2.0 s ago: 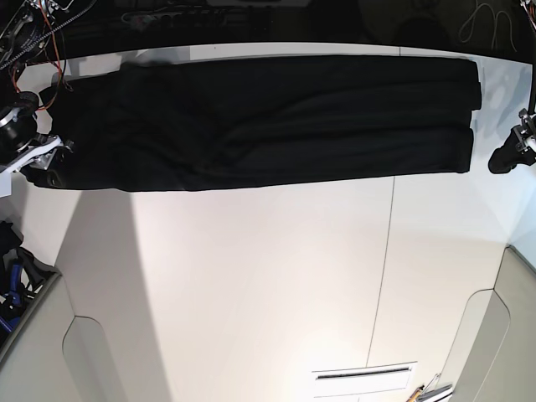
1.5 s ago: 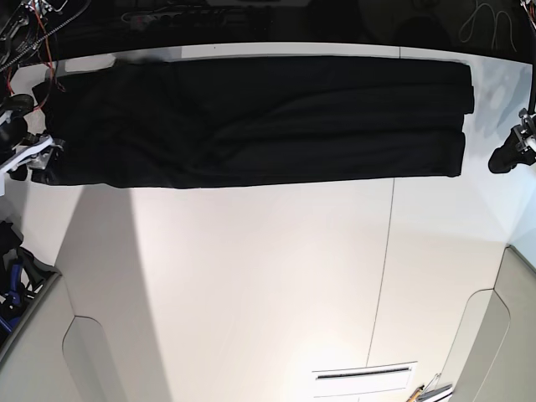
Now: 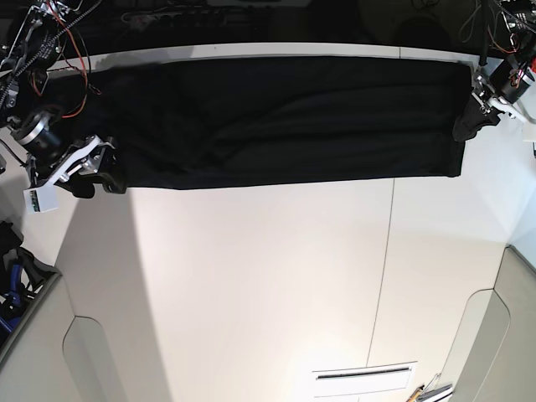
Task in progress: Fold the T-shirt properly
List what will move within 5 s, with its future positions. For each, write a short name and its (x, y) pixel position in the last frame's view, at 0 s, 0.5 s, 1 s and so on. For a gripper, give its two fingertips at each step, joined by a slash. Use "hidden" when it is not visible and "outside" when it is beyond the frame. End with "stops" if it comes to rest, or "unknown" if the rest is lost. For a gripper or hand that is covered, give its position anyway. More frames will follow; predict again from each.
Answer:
black T-shirt with sun print: (248, 122) (248, 122) (246, 122) (228, 122) (202, 123) (191, 123) stops
robot's left gripper: (454, 122)/(446, 127) (450, 118)/(445, 121) (439, 130)/(438, 130) (410, 140)/(409, 140) (293, 140)/(292, 139) (226, 140)/(225, 139) (232, 154)/(219, 140) (236, 150)/(222, 136) (239, 100)/(238, 99) (176, 71)/(176, 70) (179, 89)/(170, 74)
robot's right gripper: (122, 192)/(94, 195) (121, 191)/(93, 194) (112, 187)/(84, 189) (47, 185)/(20, 180) (35, 183)/(8, 177) (35, 182)/(8, 177) (36, 183)/(9, 178) (36, 184)/(9, 178) (36, 184)/(9, 178) (36, 184)/(9, 178) (17, 166)/outside

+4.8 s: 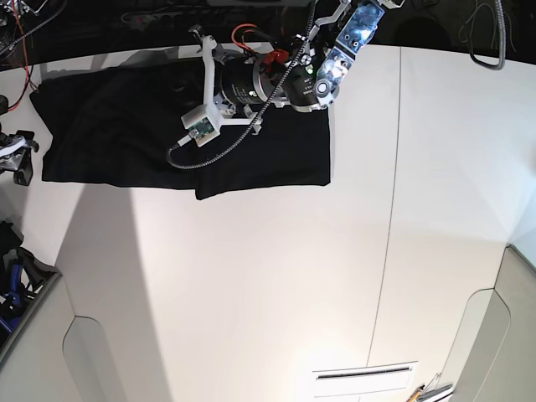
black T-shirt with sun print: (189, 124) (189, 124) (189, 124) (196, 126) (207, 130) (230, 134) (259, 136) (265, 136) (270, 134) (279, 133) (278, 132)
robot's left gripper: (179, 86)/(172, 74) (179, 89)/(170, 74) (179, 92)/(170, 77) (187, 105)/(178, 89) (316, 128)/(306, 120) (333, 118)/(324, 113) (333, 118)/(324, 114) (332, 118)/(323, 114) (337, 124)/(328, 119) (376, 176)/(366, 171) (285, 96)/(276, 87)
robot's right gripper: (28, 183)/(1, 178) (46, 155)/(28, 147) (69, 141)/(51, 133) (81, 141)/(71, 138) (85, 144)/(84, 144) (160, 166)/(158, 166) (279, 155)/(277, 156) (305, 146)/(302, 149) (328, 156)/(308, 173) (302, 203)/(284, 217) (277, 185)/(276, 185)

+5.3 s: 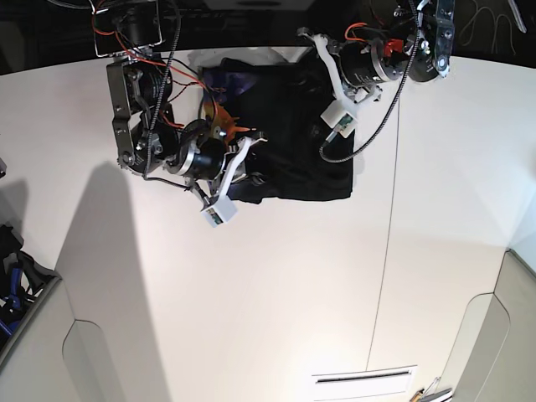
black T-shirt with sun print: (276, 132) (266, 144) (263, 147) (226, 159) (165, 180) (99, 184) (90, 176) stops
robot's left gripper: (295, 75)/(286, 68) (330, 165)/(320, 160) (367, 207)/(356, 204) (408, 207)/(398, 205) (406, 197)/(395, 195) (403, 199)/(393, 197) (432, 201)/(431, 201) (507, 87)/(507, 87) outside outside (356, 12)/(355, 12)
robot's right gripper: (267, 173)/(267, 173) (231, 161)/(231, 161) (217, 219)/(217, 219) (302, 131)/(301, 131) (211, 183)/(211, 183) (110, 191)/(110, 191) (101, 222)/(100, 222) (102, 87)/(102, 87) outside outside (182, 4)/(181, 4)

